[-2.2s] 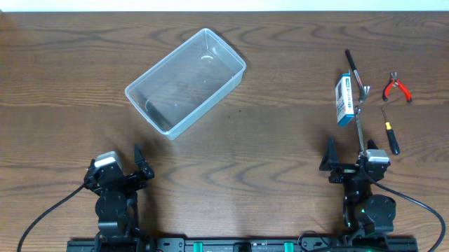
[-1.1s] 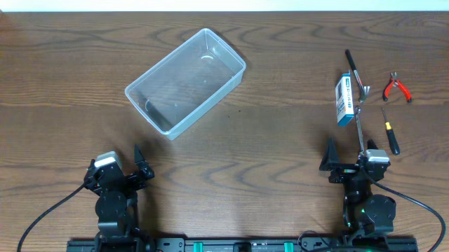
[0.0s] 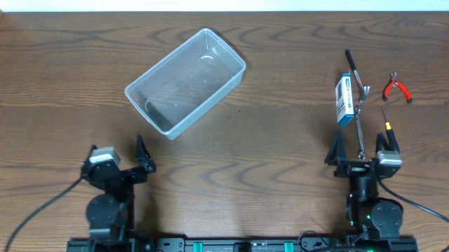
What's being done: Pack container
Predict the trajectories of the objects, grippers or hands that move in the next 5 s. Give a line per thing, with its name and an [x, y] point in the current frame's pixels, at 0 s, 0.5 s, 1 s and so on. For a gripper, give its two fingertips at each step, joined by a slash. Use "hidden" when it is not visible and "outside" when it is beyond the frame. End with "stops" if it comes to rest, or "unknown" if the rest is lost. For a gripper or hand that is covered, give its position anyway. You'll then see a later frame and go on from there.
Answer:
clear plastic container: [186, 83] [186, 83] [186, 83] [186, 83] [186, 83] [186, 83] [186, 83] [186, 83] [186, 83] [189, 84] [195, 86]
robot's left gripper: [99, 144]/[138, 135] [73, 44]/[124, 41] [104, 65]/[148, 59] [114, 76]/[142, 73] [142, 95]/[144, 95] [134, 92]/[147, 86] [134, 111]/[147, 102] [138, 114]/[150, 105] [139, 112]/[151, 103] stops
robot's right gripper: [338, 130]/[377, 133] [347, 25]/[395, 22] [268, 10]/[303, 3] [219, 57]/[245, 36] [234, 48]/[240, 43] [231, 69]/[244, 58] [235, 66]/[249, 55] [243, 64]/[260, 51] [239, 70]/[258, 55] [235, 68]/[254, 57] [239, 74]/[250, 68]

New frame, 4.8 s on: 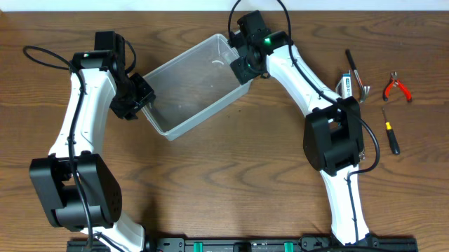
clear plastic container: [194, 85] [195, 86] [195, 86] [196, 86] [196, 86] [198, 87] [201, 87] [208, 87] [224, 86] [240, 87] [251, 89]
robot's left gripper: [139, 111]/[150, 102] [141, 110]/[149, 103] [144, 109]/[151, 104] [143, 113]/[150, 107] [147, 115]/[149, 113] [147, 111]/[148, 111] [151, 107]/[152, 107] [156, 102]/[156, 101] [173, 96]/[173, 96] [190, 94]/[190, 93] [195, 92]/[195, 92]
robot's right gripper: [237, 75]/[252, 67] [241, 74]/[248, 70] [243, 64]/[249, 62] [244, 65]/[249, 62] [245, 64]/[245, 64] [246, 66]/[246, 66] [250, 66]/[251, 66] [258, 69]/[259, 69] [276, 73]/[277, 72] [298, 72]/[299, 71] [304, 80]/[305, 80]

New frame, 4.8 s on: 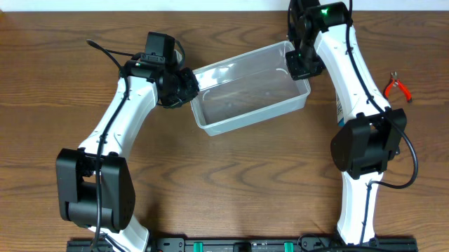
clear plastic container: [250, 87] [252, 92] [254, 92] [254, 92] [255, 92] [255, 92] [254, 93] stops
robot's left gripper: [195, 92]/[195, 92] [195, 92]/[196, 92] [195, 95]/[195, 95] [201, 105]/[202, 104] [202, 110]/[203, 110] [199, 111]/[200, 111] [197, 106]/[198, 106] [200, 101]/[201, 101] [194, 100]/[197, 98] [195, 91]/[197, 90] [180, 111]/[181, 111]
robot's right gripper: [303, 77]/[304, 77] [306, 81]/[307, 81] [306, 84]/[310, 83] [301, 82]/[304, 81] [298, 84]/[298, 84] [297, 84]/[297, 84] [296, 96]/[296, 96] [288, 108]/[288, 108] [276, 100]/[286, 96] [273, 77]/[287, 72] [282, 68]/[289, 65]

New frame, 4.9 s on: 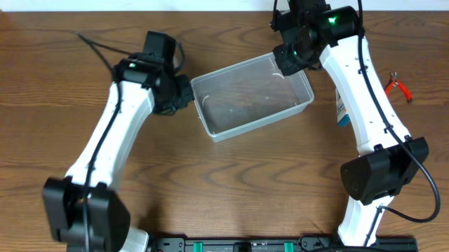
clear plastic container: [252, 95] [252, 95] [252, 95] [252, 94] [252, 94] [252, 92] [252, 89] [252, 86] stops
robot's left gripper: [183, 101]/[184, 101] [205, 135]/[206, 135] [221, 145]/[222, 145] [220, 143]/[220, 143] [222, 144]/[223, 144] [224, 142]/[224, 142] [219, 148]/[220, 148] [203, 135]/[204, 135] [206, 127]/[206, 127] [192, 107]/[197, 107] [123, 98]/[163, 87]
robot's right gripper: [281, 66]/[289, 63] [282, 69]/[290, 66] [283, 73]/[291, 70] [285, 79]/[294, 76] [284, 78]/[293, 75] [285, 78]/[293, 75] [285, 80]/[294, 76] [285, 79]/[294, 76] [283, 80]/[295, 75] [288, 73]/[308, 67] [345, 80]/[367, 79]

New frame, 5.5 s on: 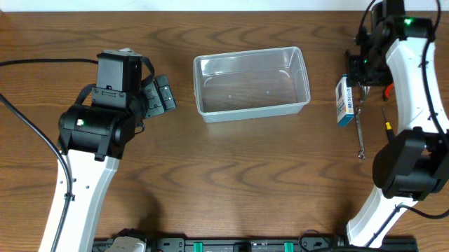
blue and white box: [344, 99] [344, 99] [344, 99] [344, 99] [344, 99] [346, 64] [328, 20] [250, 42] [245, 78] [240, 93] [239, 98]
robot's left gripper: [125, 98]/[164, 87] [125, 98]/[164, 87] [115, 97]/[155, 85] [109, 97]/[150, 85] [108, 97]/[149, 85] [101, 94]/[144, 85] [41, 112]/[80, 88] [37, 114]/[75, 88] stops
robot's right gripper: [348, 84]/[368, 84] [336, 100]/[355, 99] [333, 105]/[350, 104] [335, 103]/[347, 103] [340, 110]/[345, 110] [358, 62]/[363, 62] [315, 29]/[321, 27] [261, 64]/[264, 60] [256, 90]/[257, 86] [252, 102]/[253, 98] [251, 107]/[252, 103]

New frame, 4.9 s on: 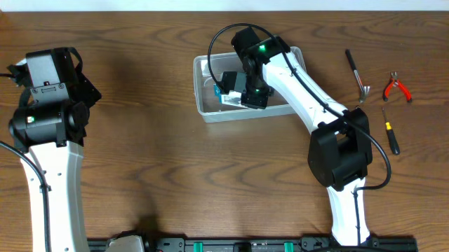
robot's right gripper: [250, 105]/[251, 101] [252, 109]/[254, 100] [258, 93]/[267, 79] [312, 53]/[338, 41] [380, 67]/[409, 66] [375, 79]/[393, 79] [368, 83]/[383, 82] [357, 95]/[372, 94] [355, 96]/[370, 95] [353, 101]/[367, 100] [355, 101]/[366, 100]

